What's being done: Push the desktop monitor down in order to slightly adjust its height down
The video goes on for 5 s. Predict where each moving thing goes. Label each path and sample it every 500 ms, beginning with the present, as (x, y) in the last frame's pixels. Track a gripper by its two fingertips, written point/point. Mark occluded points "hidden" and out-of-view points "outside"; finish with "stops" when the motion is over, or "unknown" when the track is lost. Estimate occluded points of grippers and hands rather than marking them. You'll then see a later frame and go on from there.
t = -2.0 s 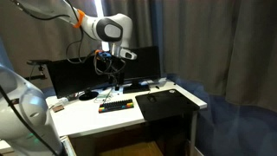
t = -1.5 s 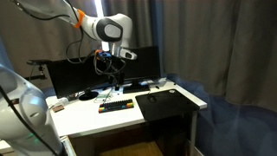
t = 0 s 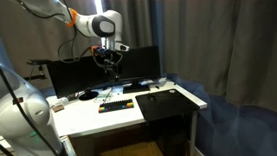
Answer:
gripper: (117, 81)/(109, 77) (122, 58)/(112, 57) (130, 47)/(120, 46) (130, 47)/(120, 46) (129, 45)/(119, 45) (126, 42)/(118, 42) (128, 43)/(124, 43) (128, 45)/(128, 45) (129, 46)/(128, 46) stops

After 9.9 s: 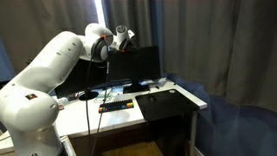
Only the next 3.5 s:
gripper: (129, 48)/(129, 48) (130, 50)/(130, 50) (130, 52)/(130, 52) (130, 52)/(130, 52) (131, 49)/(130, 49) (135, 48)/(135, 48) (135, 52)/(129, 52) (134, 61)/(124, 60)

